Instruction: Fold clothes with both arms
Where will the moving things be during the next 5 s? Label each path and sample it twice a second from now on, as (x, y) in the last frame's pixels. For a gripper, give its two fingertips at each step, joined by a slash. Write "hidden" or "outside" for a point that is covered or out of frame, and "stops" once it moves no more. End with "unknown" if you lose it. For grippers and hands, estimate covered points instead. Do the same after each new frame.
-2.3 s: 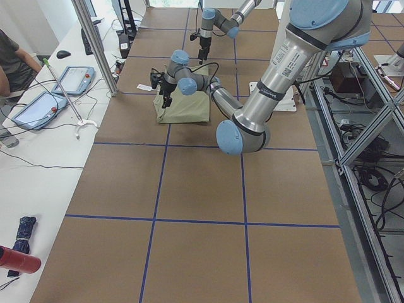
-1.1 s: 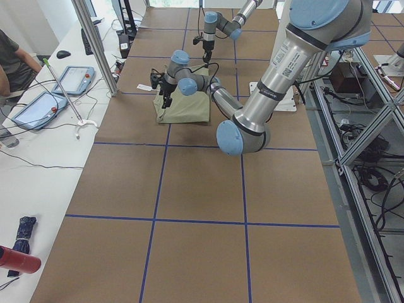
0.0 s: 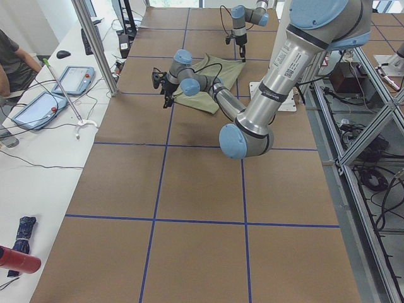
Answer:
olive green shirt: (209, 83) (218, 80) (221, 79) (220, 79) (220, 80) (220, 80) (220, 80) (218, 80) (216, 80) (213, 81) (205, 85)
robot's left gripper: (165, 108)/(162, 95) (165, 108)/(162, 95) (179, 103)/(177, 91) (207, 105)/(203, 92) (224, 108)/(218, 98) (224, 110)/(218, 101) (222, 110)/(217, 102) (221, 108)/(219, 104) (215, 106)/(215, 106) (198, 106)/(198, 105) (176, 107)/(175, 107)
robot's right gripper: (242, 63)/(242, 63) (259, 62)/(259, 61) (248, 58)/(249, 55) (229, 50)/(229, 47) (221, 50)/(221, 47) stops

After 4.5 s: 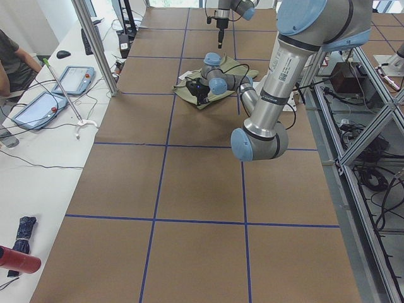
olive green shirt: (213, 81) (205, 85) (195, 88) (185, 92) (179, 94) stops
robot's left gripper: (197, 106)/(197, 105) (175, 107)/(175, 107) (155, 111)/(155, 110) (140, 101)/(140, 101) (138, 100)/(138, 95) (140, 100)/(142, 88) (157, 104)/(158, 92) (183, 104)/(184, 91) (190, 104)/(191, 91) (191, 105)/(193, 92) (193, 106)/(194, 93)
robot's right gripper: (219, 50)/(220, 47) (219, 50)/(220, 47) (219, 51)/(219, 48) (218, 51)/(219, 48) (218, 51)/(219, 48) (217, 52)/(218, 48) (213, 61)/(213, 55) (213, 77)/(211, 69) (216, 82)/(212, 73) stops

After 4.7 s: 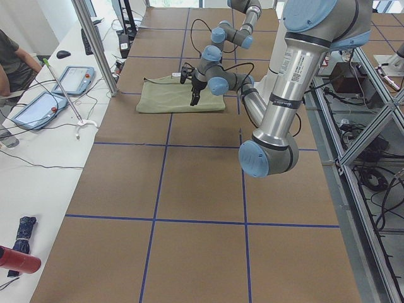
robot's right gripper: (216, 83)/(213, 74) (216, 83)/(213, 75) (216, 82)/(212, 74) (215, 79)/(213, 70) (217, 73)/(214, 65) (206, 75)/(203, 67) (198, 81)/(195, 72) (197, 81)/(194, 72) (197, 81)/(194, 72) (196, 78)/(194, 69) (195, 74)/(193, 65)

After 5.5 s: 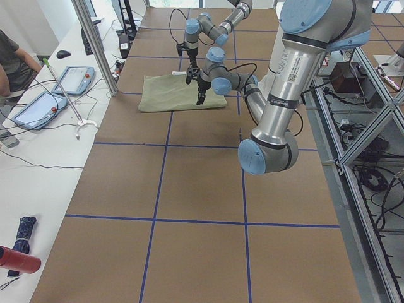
robot's left gripper: (198, 104)/(199, 91) (202, 104)/(202, 91) (227, 104)/(224, 91) (230, 107)/(225, 96) (228, 108)/(224, 98) (226, 108)/(223, 98) (226, 107)/(222, 98) (225, 107)/(221, 99) (224, 106)/(221, 100) (223, 102)/(223, 101) (225, 97)/(225, 96)
robot's right gripper: (191, 71)/(189, 63) (187, 69)/(185, 61) (193, 64)/(191, 57) (196, 65)/(193, 58) (196, 65)/(194, 58) (196, 65)/(194, 58) (196, 65)/(194, 58) (196, 65)/(194, 58) (196, 65)/(194, 58) (196, 65)/(194, 58) (203, 68)/(203, 62)

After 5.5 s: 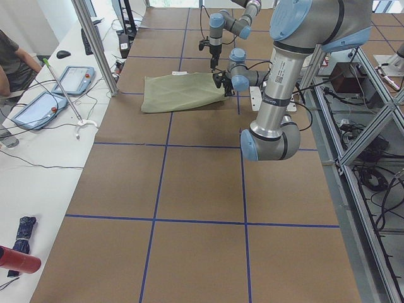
robot's right gripper: (213, 73)/(216, 66) (217, 76)/(221, 69) (218, 77)/(222, 71) (219, 80)/(223, 73) (218, 80)/(223, 73) (217, 79)/(221, 73) (216, 79)/(221, 73) (217, 80)/(221, 73) (218, 79)/(220, 76) stops

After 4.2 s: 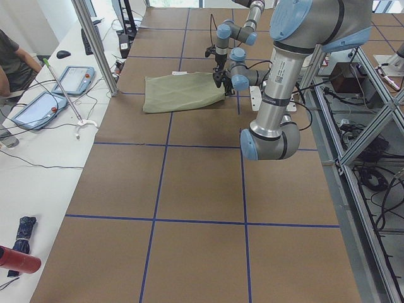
olive green shirt: (184, 92) (184, 92) (187, 92) (193, 92) (198, 93) (200, 94) (195, 94) (191, 94) stops
robot's left gripper: (226, 96)/(226, 95) (226, 95)/(226, 95) (230, 94)/(229, 93) (243, 91)/(243, 90) (245, 87)/(245, 86) (224, 85)/(224, 85) (204, 90)/(204, 90) (190, 94)/(190, 93) (173, 98)/(172, 96) (152, 108)/(151, 98) (144, 114)/(144, 101)
robot's right gripper: (219, 79)/(219, 78) (218, 79)/(219, 78) (220, 78)/(221, 77) (235, 73)/(236, 72) (235, 71)/(236, 70) (215, 70)/(215, 69) (195, 69)/(196, 69) (188, 73)/(189, 73) (178, 74)/(179, 74) (166, 74)/(173, 70) (162, 61)/(169, 56)

